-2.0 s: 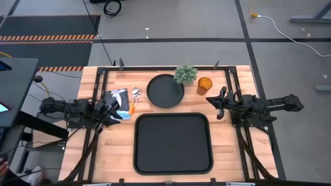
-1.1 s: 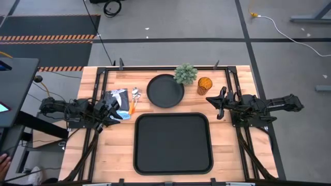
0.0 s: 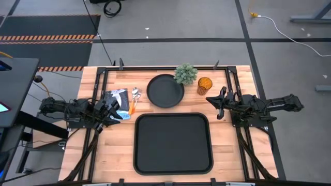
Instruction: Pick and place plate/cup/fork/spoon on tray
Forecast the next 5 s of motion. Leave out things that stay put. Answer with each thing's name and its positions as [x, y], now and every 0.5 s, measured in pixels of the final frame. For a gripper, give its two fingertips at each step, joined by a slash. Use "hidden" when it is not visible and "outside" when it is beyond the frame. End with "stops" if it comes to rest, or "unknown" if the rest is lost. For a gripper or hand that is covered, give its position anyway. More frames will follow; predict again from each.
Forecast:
robot's left gripper: [122, 119]/[120, 122] [122, 119]/[120, 122] [121, 118]/[118, 121] [119, 119]/[117, 121] [128, 110]/[127, 112] [133, 101]/[134, 103] [144, 101]/[144, 103] [156, 104]/[157, 107] [173, 97]/[173, 99] [186, 92]/[186, 96] [194, 89]/[194, 94]
robot's right gripper: [206, 98]/[206, 98] [206, 98]/[206, 98] [206, 98]/[206, 98] [206, 98]/[206, 98] [206, 97]/[206, 97] [208, 96]/[208, 96] [207, 95]/[207, 95] [207, 93]/[207, 92] [209, 89]/[209, 89] [212, 86]/[212, 86] [211, 87]/[211, 87]

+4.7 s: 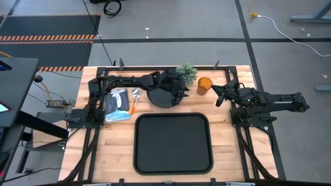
amber plastic cup: [204, 86] [204, 86] [204, 86] [204, 86] [201, 87] [197, 89] [194, 93] stops
robot's right gripper: [211, 86]/[212, 86] [212, 88]/[213, 88] [214, 78]/[215, 78] [212, 77]/[212, 77] [207, 83]/[207, 83] [199, 88]/[199, 88] [199, 88]/[199, 88] [205, 86]/[206, 86] [208, 85]/[208, 85] [211, 87]/[212, 86] [211, 88]/[212, 87]

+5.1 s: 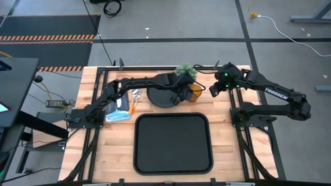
amber plastic cup: [194, 93] [192, 92] [190, 91] [191, 89] [194, 110] [194, 117] [194, 123] [196, 122] [197, 121] stops
robot's left gripper: [190, 93]/[189, 94] [190, 93]/[187, 96] [188, 95]/[187, 96] [189, 95]/[188, 96] [190, 116]/[189, 116] [189, 129]/[188, 129] [188, 127]/[188, 128] [193, 125]/[189, 128] [195, 121]/[191, 124] [196, 122]/[192, 126] [195, 114]/[192, 119]

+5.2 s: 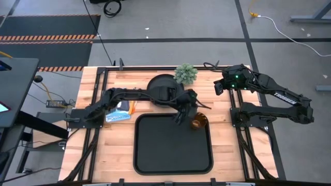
robot's left gripper: [193, 111]/[191, 114] [180, 110]/[179, 114] [171, 113]/[170, 116] [162, 113]/[162, 117] [151, 105]/[152, 108] [144, 95]/[145, 97] [137, 101]/[140, 104] [137, 100]/[140, 102] stops
robot's right gripper: [214, 83]/[214, 83] [213, 84]/[213, 84] [212, 86]/[212, 86] [210, 85]/[210, 85] [208, 83]/[208, 83] [200, 84]/[200, 84] [197, 89]/[197, 89] stops

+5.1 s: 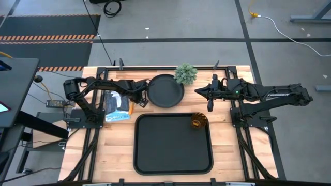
robot's left gripper: [138, 101]/[138, 101] [138, 100]/[139, 100] [139, 98]/[139, 98] [140, 97]/[140, 97] [139, 97]/[140, 98] [139, 97]/[140, 98] [143, 94]/[144, 96] [144, 96]/[145, 98] [145, 97]/[145, 99] [151, 101]/[149, 103] [153, 101]/[152, 103]

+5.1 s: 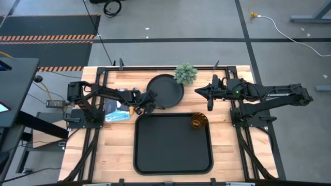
round black plate: [165, 91] [165, 94] [165, 98] [166, 120] [169, 140] [173, 148] [177, 149] [181, 150] [183, 150] [186, 150] [188, 150]
robot's left gripper: [153, 101]/[152, 102] [153, 104]/[153, 104] [150, 108]/[150, 108] [147, 127]/[147, 127] [148, 145]/[148, 145] [154, 148]/[154, 148] [159, 147]/[159, 147] [162, 148]/[160, 148] [167, 146]/[162, 147] [169, 144]/[165, 146] [170, 142]/[167, 144]

